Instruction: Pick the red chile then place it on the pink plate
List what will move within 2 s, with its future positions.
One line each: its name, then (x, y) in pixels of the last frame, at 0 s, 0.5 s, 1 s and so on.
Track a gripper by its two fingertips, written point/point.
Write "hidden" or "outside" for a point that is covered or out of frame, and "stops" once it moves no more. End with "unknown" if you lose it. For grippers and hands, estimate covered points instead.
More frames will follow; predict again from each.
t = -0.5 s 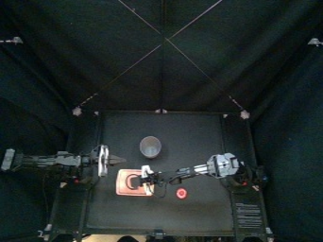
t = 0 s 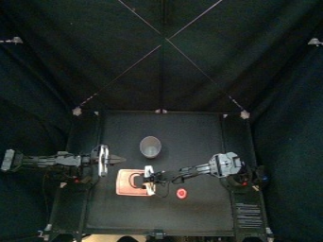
right gripper: (141, 175)/(142, 186) (154, 153)/(154, 161) (175, 153)/(175, 161) (184, 154)/(184, 162) (191, 155)/(191, 163)

